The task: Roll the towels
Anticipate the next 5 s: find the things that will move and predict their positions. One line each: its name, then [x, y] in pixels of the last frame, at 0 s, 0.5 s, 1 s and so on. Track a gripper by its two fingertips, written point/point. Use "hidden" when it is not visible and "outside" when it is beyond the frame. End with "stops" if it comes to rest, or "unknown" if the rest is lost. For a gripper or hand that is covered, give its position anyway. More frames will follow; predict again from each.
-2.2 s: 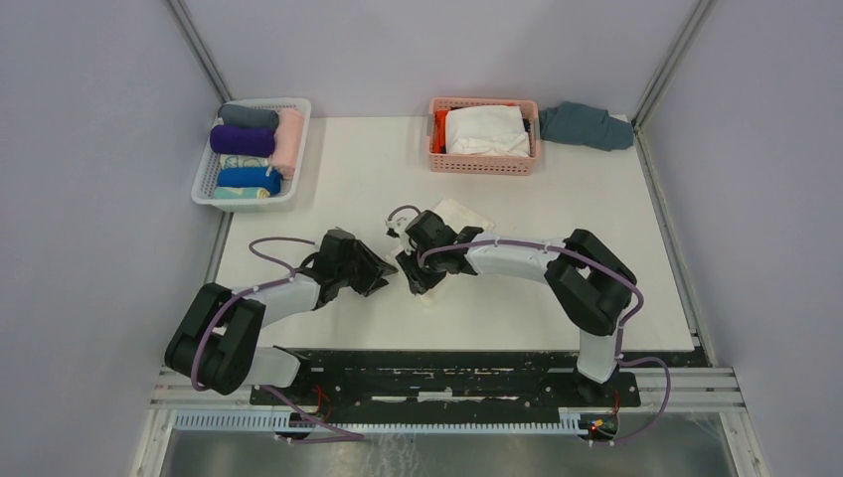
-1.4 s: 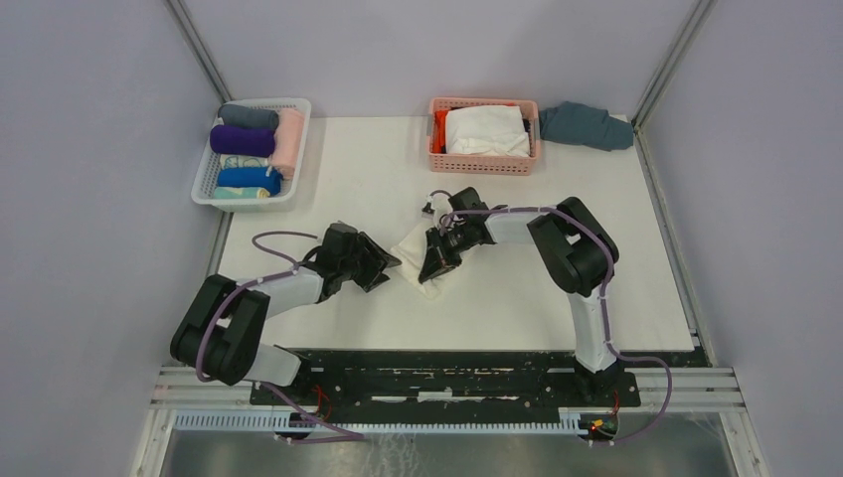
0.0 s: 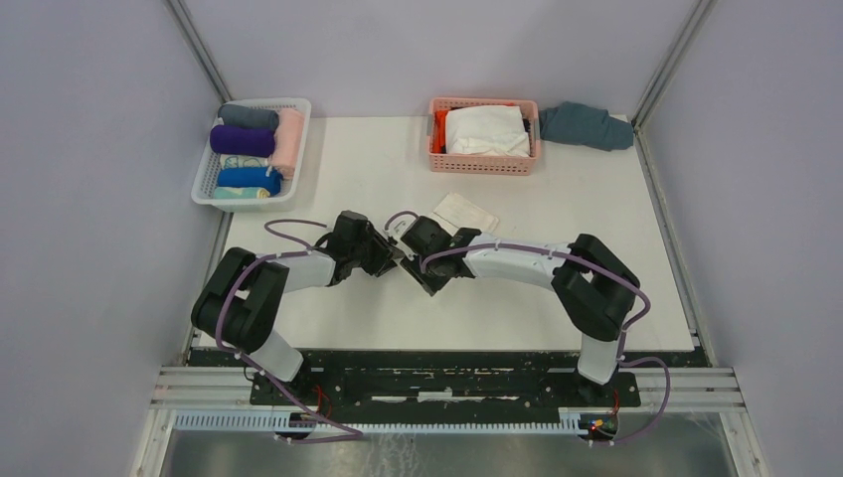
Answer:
cream towel: [443, 245] [443, 244] [428, 260] [421, 268] [418, 273] [418, 272] [423, 269] [423, 270] [422, 271] [418, 273] [416, 275]
robot's left gripper: [397, 262]/[403, 254] [397, 262]/[404, 254] [380, 280]/[386, 273] [359, 295]/[377, 277] [367, 293]/[385, 276] [378, 281]/[379, 280] [378, 282]/[378, 282] [377, 283]/[377, 283] [374, 285]/[378, 280] [359, 278]/[376, 260] [363, 289]/[380, 272]
robot's right gripper: [427, 288]/[434, 280] [428, 288]/[436, 279] [424, 299]/[424, 299] [415, 314]/[415, 314] [411, 311]/[411, 311] [415, 310]/[415, 309] [407, 314]/[419, 299] [401, 316]/[410, 301] [403, 311]/[403, 311] [398, 303]/[398, 303] [402, 298]/[402, 298]

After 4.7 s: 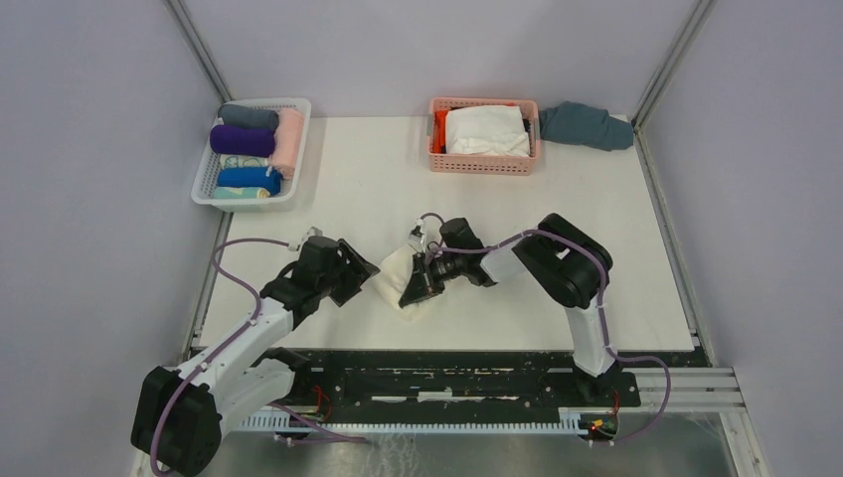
cream towel: [416, 274] [415, 275] [417, 275] [422, 274] [430, 270] [430, 269] [431, 269] [433, 268] [421, 278] stops
robot's left gripper: [359, 286]/[376, 269] [366, 291]/[380, 276] [376, 289]/[388, 275] [382, 285]/[393, 273] [386, 281]/[396, 271] [387, 280]/[397, 270] [388, 279]/[399, 268] [391, 274]/[401, 265] [373, 297]/[385, 287] [366, 292]/[384, 275] [376, 302]/[392, 285]
robot's right gripper: [402, 304]/[402, 304] [402, 296]/[402, 296] [405, 300]/[405, 300] [406, 302]/[409, 301] [414, 301]/[424, 292] [398, 302]/[409, 288] [412, 303]/[422, 290] [418, 297]/[418, 297] [410, 315]/[410, 315] [418, 313]/[418, 313] [422, 311]/[422, 311]

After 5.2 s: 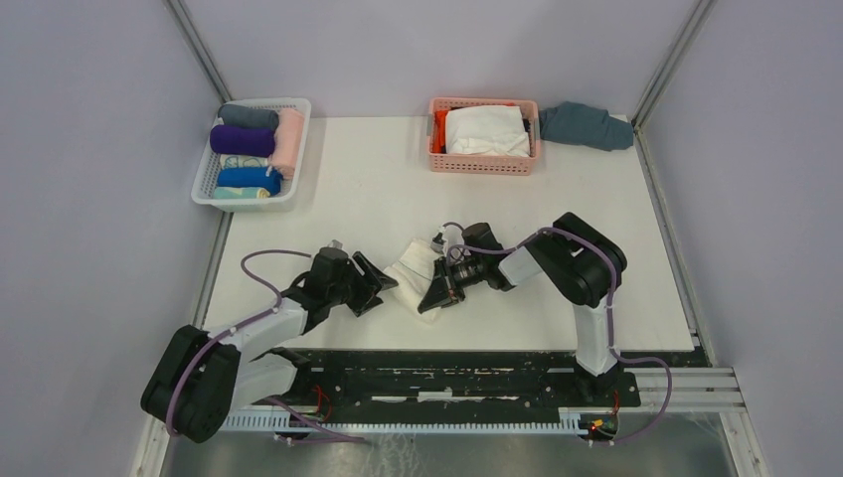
cream towel: [423, 279] [427, 275] [428, 273] [424, 274] [424, 273] [419, 278] [409, 289] [406, 290] [417, 283] [410, 282] [405, 282]
robot's left gripper: [381, 299]/[396, 282] [388, 292]/[399, 277] [391, 288]/[402, 273] [391, 287]/[402, 273] [391, 287]/[404, 272] [395, 282]/[408, 267] [366, 300]/[384, 280] [366, 308]/[383, 289] [379, 294]/[394, 277] stops
robot's right gripper: [421, 311]/[421, 311] [423, 302]/[431, 300] [423, 297]/[436, 284] [417, 302]/[427, 288] [425, 303]/[435, 288] [429, 294]/[433, 289] [405, 317]/[407, 314] [407, 313]/[409, 312] [410, 303]/[421, 298] [410, 304]/[424, 284] [411, 304]/[419, 289]

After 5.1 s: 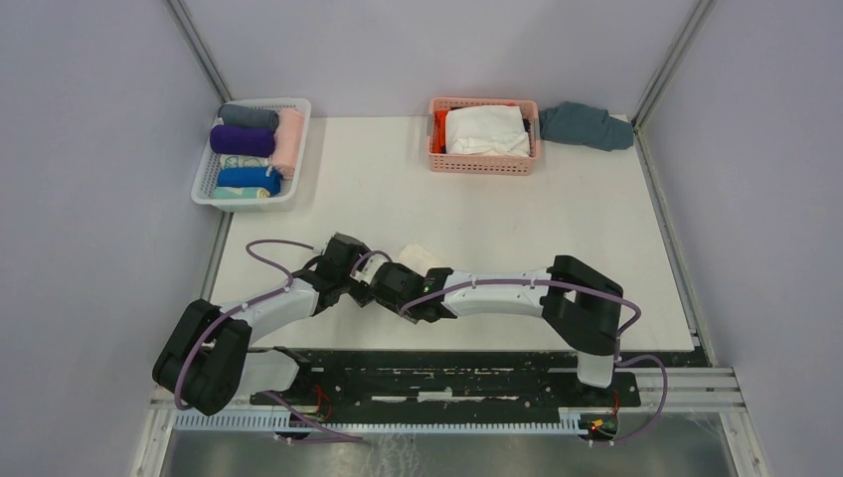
cream towel: [404, 282] [405, 280] [406, 285] [396, 294] [394, 292] [393, 289] [392, 287] [388, 289] [383, 293] [380, 290] [371, 267]
robot's left gripper: [381, 291]/[395, 274] [381, 290]/[397, 271] [363, 299]/[380, 279] [366, 305]/[383, 286] [378, 292]/[393, 275] [379, 291]/[394, 274] [381, 287]/[398, 268] [361, 294]/[380, 271] [368, 299]/[383, 278] [374, 295]/[384, 280] [376, 282]/[381, 273]
robot's right gripper: [411, 304]/[420, 288] [417, 297]/[421, 289] [404, 304]/[408, 300] [401, 307]/[404, 306] [411, 297]/[424, 286] [405, 307]/[415, 288] [413, 298]/[418, 288] [399, 302]/[405, 294] [388, 310]/[393, 305] [386, 306]/[391, 304] [399, 297]/[411, 289]

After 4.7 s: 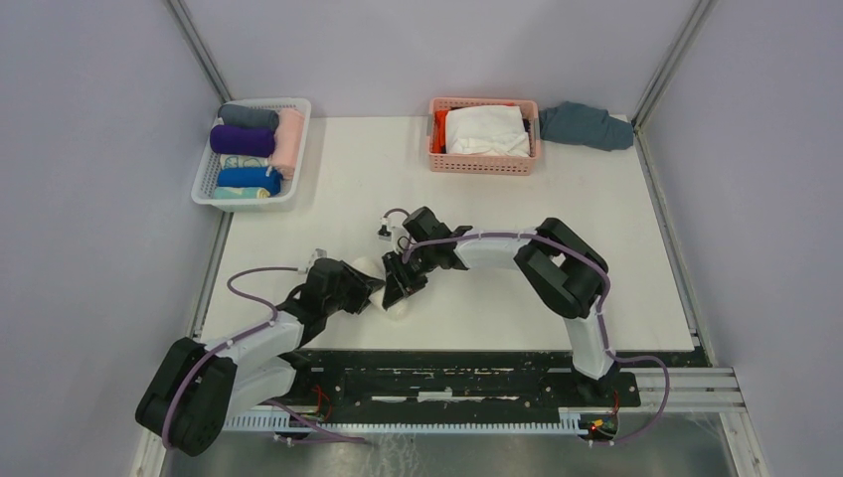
cream towel: [379, 289] [365, 251] [290, 174] [251, 160] [237, 165] stops
robot's left gripper: [377, 292]/[383, 283] [366, 254]/[370, 244] [285, 166]/[287, 155] [248, 163]/[249, 153] [236, 170]/[237, 161] [236, 180]/[240, 156] [238, 184]/[243, 154] [224, 181]/[232, 148] [263, 197]/[289, 172] [250, 212]/[291, 202] [259, 231]/[298, 221]
robot's right gripper: [385, 306]/[391, 303] [420, 279]/[439, 264] [454, 273]/[483, 258] [454, 272]/[482, 257] [454, 274]/[482, 259] [453, 274]/[482, 259] [453, 273]/[481, 258] [453, 270]/[482, 255] [487, 238]/[523, 229] [562, 225]/[607, 226] [599, 241]/[648, 245]

